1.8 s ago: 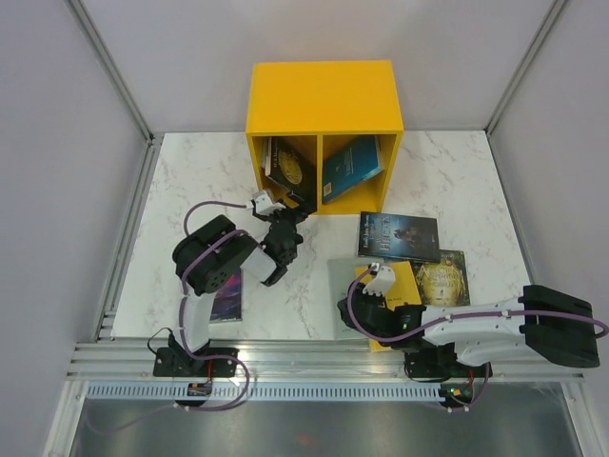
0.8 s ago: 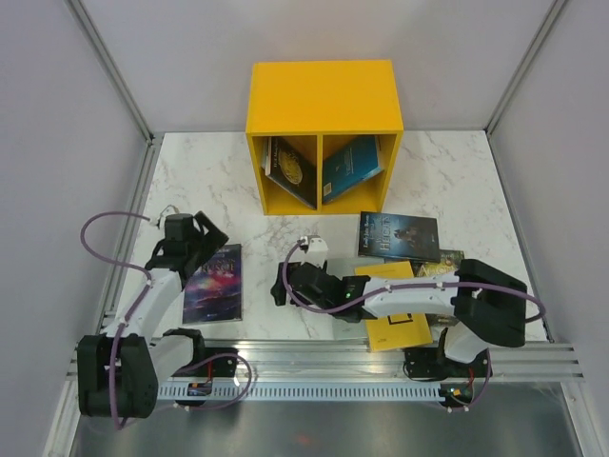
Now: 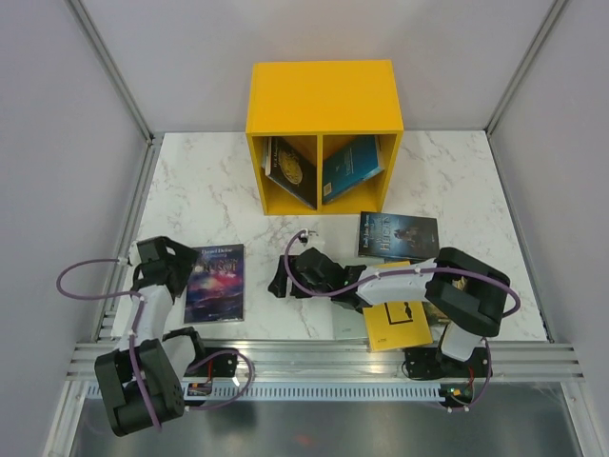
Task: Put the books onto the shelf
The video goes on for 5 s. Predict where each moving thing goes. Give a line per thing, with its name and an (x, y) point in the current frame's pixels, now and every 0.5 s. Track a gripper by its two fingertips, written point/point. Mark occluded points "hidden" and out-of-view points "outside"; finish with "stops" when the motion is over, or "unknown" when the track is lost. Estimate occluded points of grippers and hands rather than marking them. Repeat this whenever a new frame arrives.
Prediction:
purple Daniel Defoe book: (215, 283) (273, 282) (282, 271) (282, 282) (283, 292) (285, 291) (284, 286) (279, 277) (273, 263) (275, 260) (273, 254)
robot's left gripper: (186, 280)/(198, 255) (244, 283)/(264, 264) (261, 270)/(279, 258) (273, 287)/(282, 283) (274, 305)/(286, 302) (274, 302)/(281, 300) (276, 294)/(280, 292) (268, 280)/(272, 279) (262, 267)/(265, 266) (264, 263)/(267, 263) (264, 256)/(266, 256)
robot's right gripper: (271, 286)/(294, 285) (281, 283)/(304, 284) (287, 279)/(309, 281) (287, 279)/(308, 282) (288, 276)/(309, 280) (290, 273)/(311, 277) (291, 270)/(312, 274) (308, 272)/(330, 276) (319, 268)/(343, 272) (307, 260)/(327, 264) (300, 240)/(321, 246)

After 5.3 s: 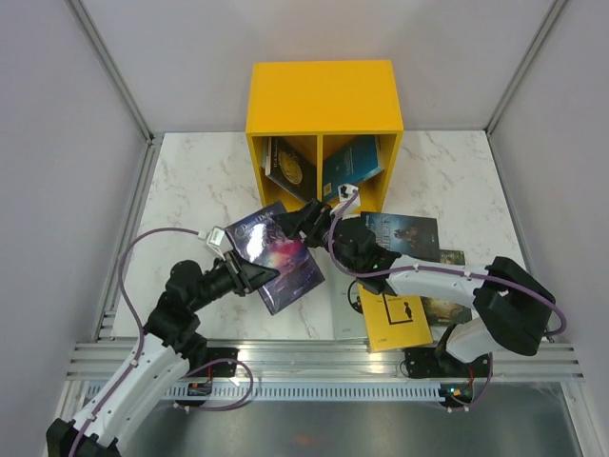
purple Daniel Defoe book: (274, 257) (266, 259) (268, 233) (275, 200) (280, 179) (287, 170) (290, 165) stops
robot's left gripper: (276, 271)/(278, 270) (268, 273)/(270, 272) (270, 250)/(273, 249) (280, 215)/(283, 214) (281, 188)/(285, 187) (288, 181)/(293, 180) (298, 161)/(303, 160) (296, 167)/(310, 162) (283, 171)/(307, 162) (271, 174)/(286, 171) (299, 206)/(299, 206)
robot's right gripper: (277, 216)/(298, 221) (293, 227)/(314, 229) (371, 221)/(391, 228) (378, 228)/(402, 236) (384, 231)/(409, 238) (381, 233)/(406, 240) (373, 235)/(401, 241) (370, 235)/(398, 241) (372, 236)/(398, 242) (356, 243)/(383, 249) (356, 242)/(382, 248)

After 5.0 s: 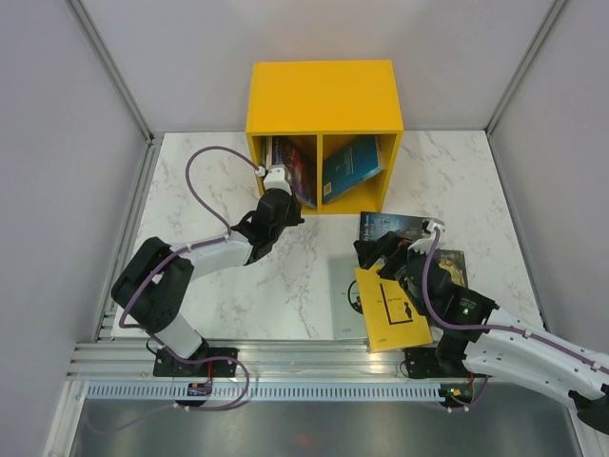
robot's left gripper: (300, 205)/(300, 205) (306, 190)/(306, 190) (304, 195)/(304, 195) (299, 209)/(299, 209) (300, 199)/(300, 199) (301, 198)/(301, 198) (293, 204)/(293, 204) (333, 259)/(334, 260) (329, 268)/(341, 271) stops
robot's right gripper: (357, 242)/(383, 248) (361, 240)/(388, 246) (361, 241)/(388, 247) (362, 242)/(389, 249) (362, 244)/(389, 250) (363, 244)/(391, 250) (362, 245)/(390, 251) (390, 239)/(415, 256) (406, 252)/(425, 276) (404, 235)/(415, 260) (406, 228)/(411, 249)

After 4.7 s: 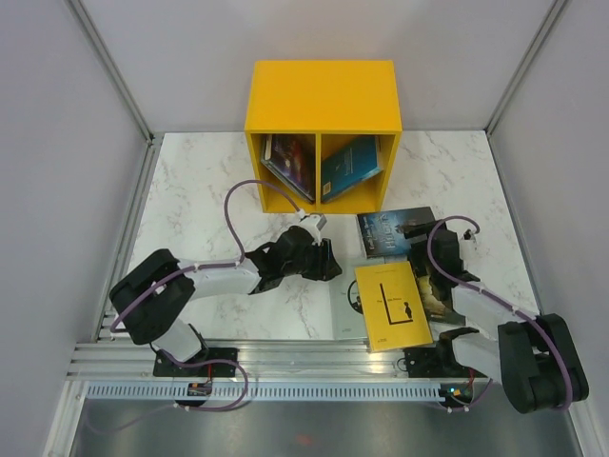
dark blue Wuthering Heights book: (399, 232) (402, 229) (404, 225) (416, 238) (385, 234) (349, 220) (358, 188) (356, 173) (354, 171) stops
robot's left gripper: (329, 268)/(341, 270) (329, 271)/(340, 273) (328, 269)/(339, 271) (309, 255)/(326, 257) (277, 255)/(297, 256) (263, 263)/(283, 264) (258, 266)/(278, 267) (259, 272)/(277, 273) (256, 270)/(274, 271) stops
robot's right gripper: (404, 229)/(412, 255) (406, 228)/(411, 246) (412, 227)/(413, 230) (424, 242)/(426, 245) (404, 227)/(406, 230) (357, 218)/(361, 220) (367, 184)/(371, 186) (363, 166)/(367, 168) (357, 154)/(361, 156) (351, 181)/(354, 184) (348, 178)/(352, 180)

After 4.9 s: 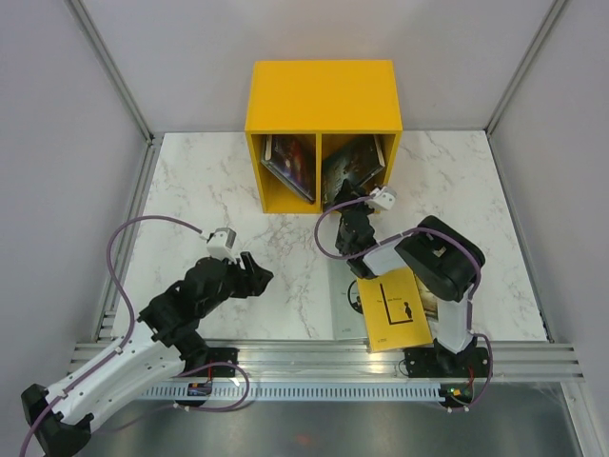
yellow book: (393, 306) (393, 306) (393, 306) (393, 306) (393, 306) (393, 306) (390, 306) (376, 307) (357, 311) (340, 312) (332, 313)
pale grey book with letter G: (359, 298) (359, 298) (359, 298) (359, 298) (359, 298) (359, 298) (359, 298) (356, 298) (350, 297) (335, 298) (326, 300)
robot's left gripper: (253, 273)/(271, 273) (252, 273)/(270, 273) (251, 272)/(270, 272) (251, 272)/(270, 272) (254, 274)/(276, 274) (300, 292)/(319, 295) (329, 298)/(347, 302) (337, 300)/(353, 303) (326, 299)/(343, 301) (312, 301)/(327, 303) (320, 303)/(329, 301)
robot's right gripper: (348, 179)/(352, 182) (346, 171)/(350, 173) (345, 165)/(349, 167) (334, 176)/(348, 185) (343, 186)/(367, 198) (399, 248)/(424, 265) (396, 273)/(422, 291) (375, 284)/(393, 296) (362, 284)/(378, 294) (347, 286)/(363, 294) (345, 291)/(355, 299)

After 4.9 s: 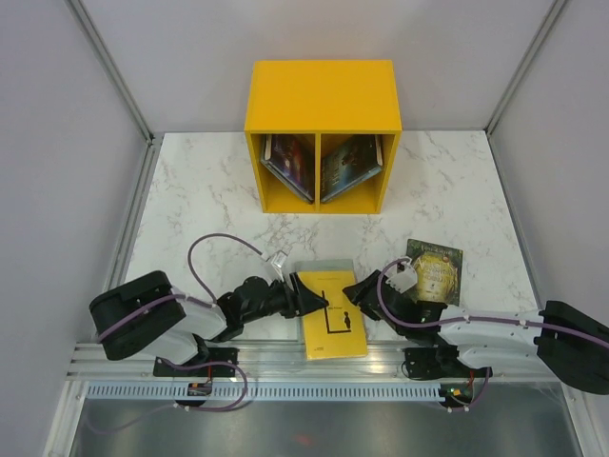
yellow book: (333, 314) (327, 307) (299, 256) (280, 212) (282, 191) (288, 179) (284, 169) (283, 165) (289, 160) stops
robot's left gripper: (318, 303)/(328, 302) (323, 299)/(325, 298) (292, 250)/(295, 250) (271, 202)/(274, 201) (276, 178)/(279, 177) (287, 179)/(290, 178) (276, 154)/(280, 153) (278, 148)/(281, 147) (286, 139)/(298, 134) (278, 159)/(306, 151) (259, 173)/(289, 167)
robot's right gripper: (345, 290)/(355, 298) (343, 290)/(359, 303) (351, 290)/(370, 304) (355, 290)/(373, 303) (356, 291)/(376, 304) (357, 295)/(379, 306) (350, 294)/(374, 304) (344, 292)/(367, 301) stops

